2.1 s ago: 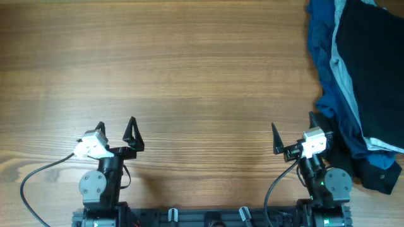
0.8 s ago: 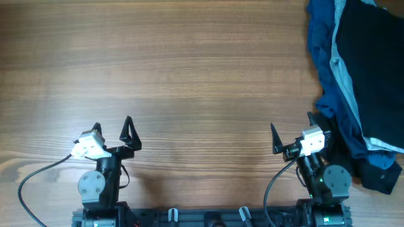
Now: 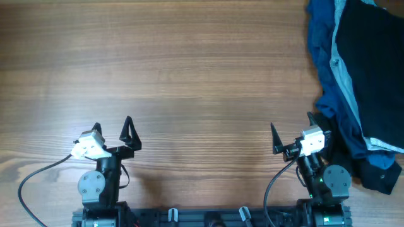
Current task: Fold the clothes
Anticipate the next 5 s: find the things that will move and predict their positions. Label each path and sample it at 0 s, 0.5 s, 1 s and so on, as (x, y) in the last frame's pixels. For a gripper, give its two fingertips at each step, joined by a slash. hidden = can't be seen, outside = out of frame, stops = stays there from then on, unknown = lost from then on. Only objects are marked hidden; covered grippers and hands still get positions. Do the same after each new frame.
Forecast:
robot's left gripper: (100, 123)/(129, 117) (100, 123)/(129, 117) (100, 123)/(129, 117) (100, 123)/(129, 117) (103, 118)/(133, 116) (99, 90)/(130, 85) (107, 73)/(137, 66) (112, 78)/(141, 70) stops
robot's right gripper: (273, 124)/(307, 113) (273, 124)/(307, 113) (273, 124)/(307, 113) (273, 124)/(307, 113) (272, 121)/(306, 106) (289, 62)/(331, 46) (280, 5)/outside (292, 9)/(325, 7) (345, 28)/(375, 39) (338, 41)/(361, 49) (341, 44)/(353, 48)

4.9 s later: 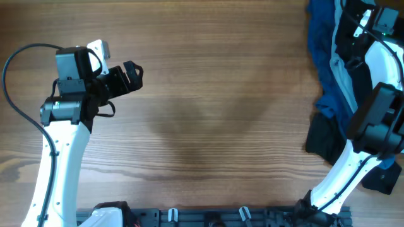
black shorts: (375, 73) (375, 73) (383, 68) (312, 43) (226, 45) (197, 63) (186, 82) (179, 82) stops
robot's left gripper: (113, 79)/(142, 70) (113, 78)/(141, 70) (112, 75)/(141, 67) (111, 69)/(140, 62) (106, 69)/(136, 62) (96, 85)/(129, 78) (98, 90)/(131, 82) (109, 89)/(140, 81) (137, 79)/(167, 76) (140, 77)/(171, 76) (140, 78)/(171, 77)
robot's right gripper: (340, 45)/(354, 49) (349, 46)/(349, 46) (372, 11)/(372, 11) outside (237, 0)/(237, 0) (201, 17)/(201, 17) (173, 21)/(200, 0) (232, 35)/(262, 33) (239, 72)/(259, 74) (225, 80)/(241, 80) (226, 85)/(243, 86)

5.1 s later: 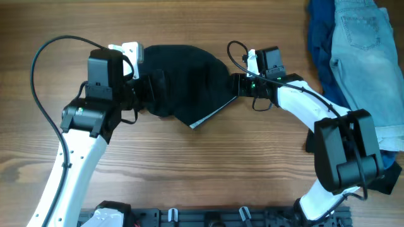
black shorts: (179, 82) (179, 81) (180, 79) (181, 77) (186, 74) (186, 76) (181, 85) (179, 88) (177, 86) (176, 77) (171, 71)
robot's left gripper: (140, 77)/(171, 77) (139, 77)/(170, 76) (139, 77)/(170, 76) (139, 77)/(170, 76) (156, 79)/(186, 82) (152, 57)/(184, 65) (162, 55)/(191, 74) (181, 67)/(194, 84) (188, 62)/(188, 62) (168, 41)/(168, 41) (156, 35)/(156, 35)
robot's right gripper: (227, 85)/(243, 86) (230, 86)/(241, 87) (230, 90)/(230, 90) (228, 43)/(228, 43) (233, 5)/(233, 5) (210, 50)/(210, 50) (194, 68)/(194, 68) (192, 74)/(192, 74) (188, 75)/(193, 63) (225, 45)/(248, 31) (234, 53)/(254, 53)

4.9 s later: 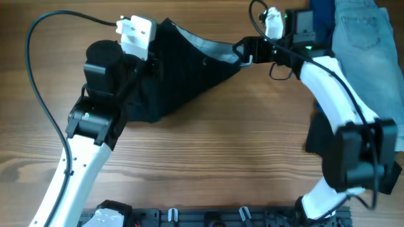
black shorts: (172, 71) (170, 71) (164, 60) (155, 52) (174, 107) (195, 103) (200, 98) (200, 95) stops
robot's left gripper: (158, 35)/(158, 35) (155, 36)/(155, 36) (135, 23)/(135, 23) (77, 28)/(77, 28) (66, 82)/(67, 82) (96, 59)/(96, 59) (125, 44)/(125, 44) (127, 36)/(133, 33) (98, 33)/(128, 19) (136, 78)/(168, 73) (143, 111)/(169, 100)
robot's right gripper: (234, 50)/(256, 48) (236, 58)/(250, 60) (240, 58)/(240, 58) (284, 22)/(284, 22) (326, 58)/(326, 58) (310, 38)/(310, 38) (269, 30)/(269, 30) (254, 19)/(262, 20) (250, 17)/(277, 20) (249, 50)/(277, 50) (249, 63)/(276, 64)

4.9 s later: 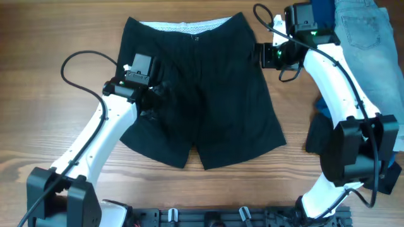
black shorts: (198, 93) (198, 93) (198, 93) (185, 90) (180, 90) (178, 90) (178, 90) (179, 90) (191, 93) (200, 104) (203, 108)
robot's left gripper: (141, 108)/(170, 98) (129, 125)/(148, 111) (130, 119)/(130, 119) (97, 97)/(97, 97) (91, 106)/(109, 84) (85, 80)/(107, 59) (108, 84)/(133, 66) (111, 86)/(135, 68) (111, 86)/(135, 68) (116, 85)/(141, 69) (120, 87)/(146, 72)
robot's right gripper: (249, 62)/(277, 63) (243, 61)/(270, 61) (242, 60)/(270, 60) (241, 48)/(268, 47) (238, 20)/(263, 17) (232, 27)/(252, 24) (232, 37)/(246, 35) (238, 47)/(238, 47) (264, 50)/(264, 50) (285, 82)/(285, 82) (278, 83)/(302, 98)

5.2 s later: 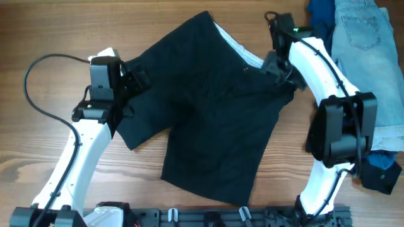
black shorts: (203, 108) (203, 108) (203, 108) (203, 108) (203, 108) (203, 108) (203, 108) (198, 105) (187, 99) (183, 98) (183, 98)
robot's left gripper: (118, 83)/(146, 71) (94, 82)/(122, 74) (104, 85)/(127, 84) (116, 81)/(116, 81) (106, 87)/(128, 87) (123, 89)/(130, 89) (125, 90)/(125, 90) (116, 78)/(116, 78) (101, 41)/(101, 41) (94, 60)/(122, 56) (82, 62)/(112, 46)
robot's right gripper: (271, 71)/(299, 82) (245, 55)/(273, 56) (244, 55)/(271, 55) (243, 55)/(271, 56) (243, 54)/(271, 55) (243, 55)/(271, 55) (243, 55)/(271, 56) (243, 54)/(271, 55) (240, 46)/(266, 46) (232, 22)/(259, 14) (220, 23)/(242, 11)

